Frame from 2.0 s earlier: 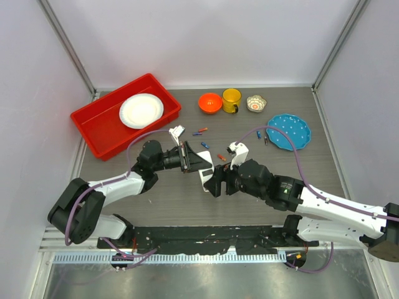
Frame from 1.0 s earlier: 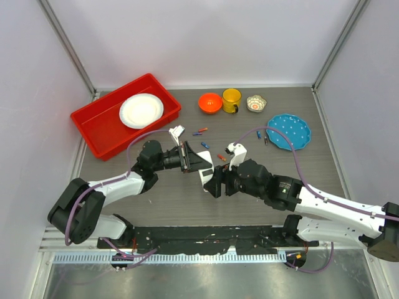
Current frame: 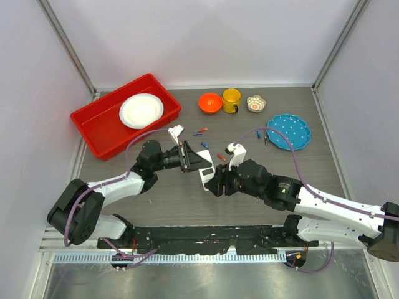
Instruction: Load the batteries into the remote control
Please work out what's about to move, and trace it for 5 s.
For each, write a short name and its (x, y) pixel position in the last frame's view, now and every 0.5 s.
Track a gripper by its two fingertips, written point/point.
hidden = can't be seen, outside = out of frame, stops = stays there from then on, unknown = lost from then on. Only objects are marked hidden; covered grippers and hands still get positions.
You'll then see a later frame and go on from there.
white remote control: (206, 170) (206, 170) (206, 170) (206, 169) (206, 168) (201, 171) (191, 173) (189, 176) stops
robot's left gripper: (211, 165)/(211, 164) (210, 165)/(211, 164) (210, 165)/(211, 165) (211, 164)/(211, 163) (210, 161)/(210, 160) (206, 165)/(206, 165) (193, 166)/(194, 166) (191, 168)/(192, 168) stops
robot's right gripper: (206, 184)/(216, 180) (210, 182)/(215, 180) (206, 181)/(221, 174) (213, 179)/(227, 174) (209, 178)/(220, 175) (228, 150)/(247, 150) (215, 151)/(230, 149) (203, 149)/(215, 145) (200, 147)/(211, 143) (205, 145)/(207, 145) (214, 136)/(214, 136)

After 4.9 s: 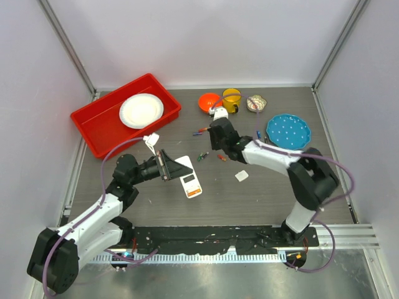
robot's right gripper: (213, 140)/(214, 140) (218, 169)/(219, 169) (216, 184)/(217, 183) (213, 180)/(213, 180) (214, 173)/(214, 173) (213, 177)/(214, 166) (207, 160)/(214, 145) (196, 149)/(213, 148) (211, 164)/(229, 166) (207, 170)/(223, 171) (208, 173)/(223, 174)

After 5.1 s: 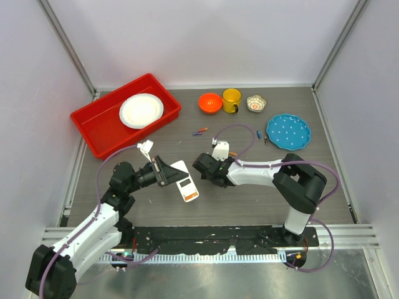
white remote control: (185, 181) (185, 181) (185, 182) (184, 182) (184, 182) (186, 181) (202, 176) (203, 173) (202, 175) (200, 180) (195, 185)
robot's left gripper: (187, 174)/(188, 173) (187, 174)/(188, 174) (187, 175)/(188, 174) (187, 175)/(187, 174) (187, 174)/(187, 174) (188, 174)/(189, 173) (205, 171)/(206, 170) (204, 166)/(205, 165) (204, 167)/(205, 166) (204, 175)/(203, 175) (200, 177)/(200, 178)
robot's right gripper: (208, 173)/(223, 174) (208, 173)/(222, 174) (208, 173)/(220, 174) (207, 173)/(220, 174) (209, 174)/(220, 174) (220, 162)/(231, 162) (221, 165)/(233, 160) (218, 177)/(229, 170) (218, 175)/(229, 168) (223, 174)/(235, 170) (224, 169)/(236, 167)

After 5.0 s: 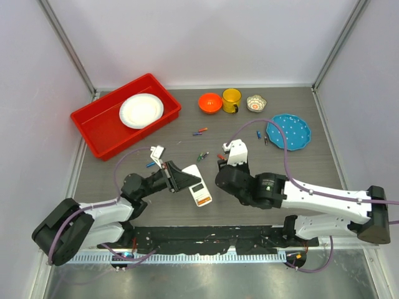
white remote control: (196, 186) (180, 180) (178, 182) (178, 183) stops
blue battery: hidden hidden hidden hidden hidden hidden (215, 168) (215, 168) (215, 168) (215, 165) (225, 166)
robot's left gripper: (200, 178)/(200, 178) (182, 171)/(183, 172) (179, 174)/(180, 174) (179, 174)/(180, 175) stops
robot's right gripper: (224, 170)/(235, 167) (222, 163)/(231, 168) (214, 167)/(221, 174) (215, 165)/(222, 173) (212, 162)/(221, 172) (210, 160)/(224, 165) (213, 163)/(220, 159) (209, 166)/(215, 163) (211, 168)/(215, 166) (216, 164)/(216, 164) (230, 165)/(230, 165)

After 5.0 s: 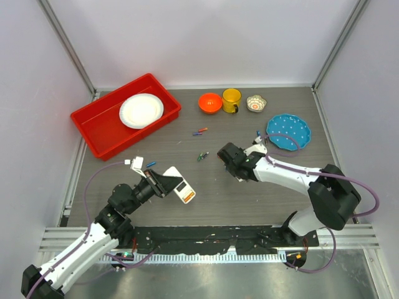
blue battery: (226, 166) hidden hidden (219, 173) (219, 173) hidden hidden hidden hidden hidden hidden
robot's right gripper: (231, 166)/(231, 166) (224, 171)/(224, 172) (222, 171)/(225, 175) (215, 159)/(229, 169) (215, 171)/(230, 165) (213, 177)/(226, 169) (213, 176)/(225, 168) stops

